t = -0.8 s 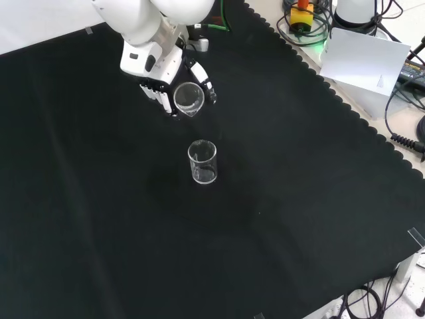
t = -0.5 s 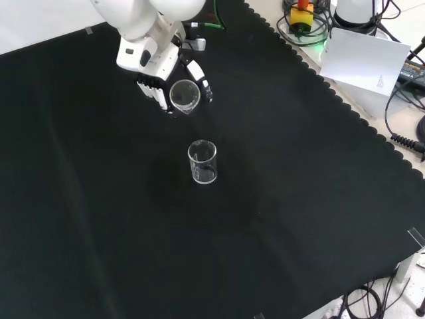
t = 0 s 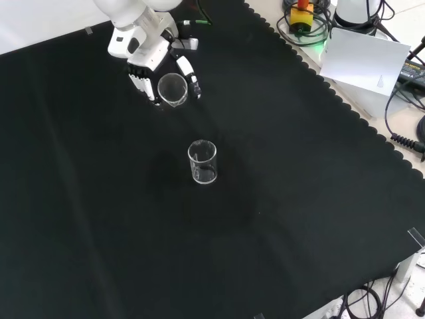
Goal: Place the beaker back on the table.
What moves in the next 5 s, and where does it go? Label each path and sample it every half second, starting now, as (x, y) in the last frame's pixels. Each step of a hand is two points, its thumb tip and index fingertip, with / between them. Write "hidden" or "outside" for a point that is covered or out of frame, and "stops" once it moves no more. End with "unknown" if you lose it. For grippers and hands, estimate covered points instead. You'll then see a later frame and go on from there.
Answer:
clear glass beaker: (173, 90) (169, 93) (166, 96) (164, 102) (162, 105) (159, 107) (157, 108) (157, 109) (157, 109) (156, 107) (151, 106)
five-fingered robot hand: (198, 97)/(158, 104) (193, 100)/(154, 106) (188, 103)/(151, 108) (185, 109)/(149, 112) (182, 112)/(147, 114) (179, 114)/(144, 115) (177, 116)/(142, 116) (176, 117)/(142, 116) (176, 117)/(142, 116) (175, 115)/(141, 116) (168, 112)/(134, 117)

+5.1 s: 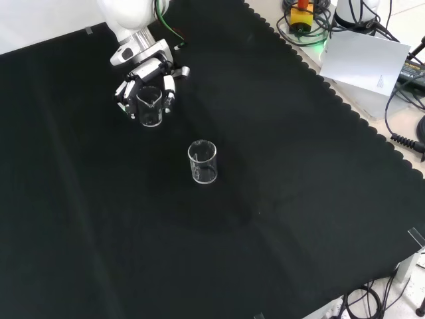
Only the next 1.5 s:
five-fingered robot hand: (167, 112)/(133, 118) (166, 107)/(127, 112) (166, 95)/(119, 94) (174, 80)/(123, 76)

